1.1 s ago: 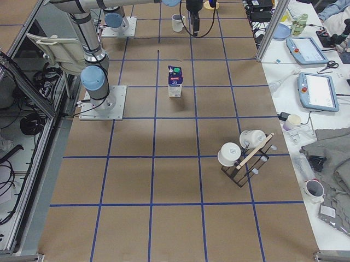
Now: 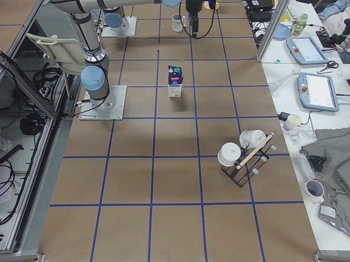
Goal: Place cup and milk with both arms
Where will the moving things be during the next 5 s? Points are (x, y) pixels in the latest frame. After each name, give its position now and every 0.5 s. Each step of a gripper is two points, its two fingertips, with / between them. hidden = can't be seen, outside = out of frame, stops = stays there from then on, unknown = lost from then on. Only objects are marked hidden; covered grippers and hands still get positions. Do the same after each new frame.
left gripper: (195, 37)/(195, 32) (195, 37)/(195, 32) (195, 37)/(195, 33) (195, 37)/(195, 33) (194, 38)/(194, 33) (194, 39)/(194, 35) (193, 40)/(193, 36) (192, 42)/(192, 37) (190, 45)/(190, 41) (188, 49)/(188, 44) (183, 59)/(183, 53)
right gripper: outside outside outside outside outside outside outside (177, 18)/(180, 17) (181, 19)/(184, 18) (185, 20)/(188, 19) (191, 24)/(193, 23)

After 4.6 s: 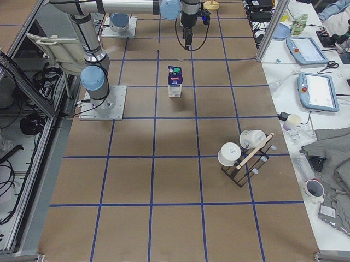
blue and white milk carton: (175, 82) (175, 82) (175, 82) (175, 82) (181, 80) (194, 72) (207, 65) (208, 60) (207, 55) stops
white cup: hidden hidden (203, 35) (206, 44) (207, 51) stops
left gripper: (187, 50)/(188, 45) (182, 61)/(182, 56) (177, 72)/(177, 66) (177, 74)/(177, 70) (182, 71)/(182, 67) (195, 64)/(195, 60) (208, 57)/(208, 53) (209, 51)/(209, 48) (208, 46)/(208, 43) (207, 42)/(207, 37) (206, 37)/(206, 32)
right gripper: (186, 20)/(189, 19) (192, 25)/(195, 24) (197, 30)/(200, 28) (201, 39)/(204, 38) (202, 45)/(206, 43) (203, 44)/(206, 43) (203, 44)/(206, 43) outside outside outside outside

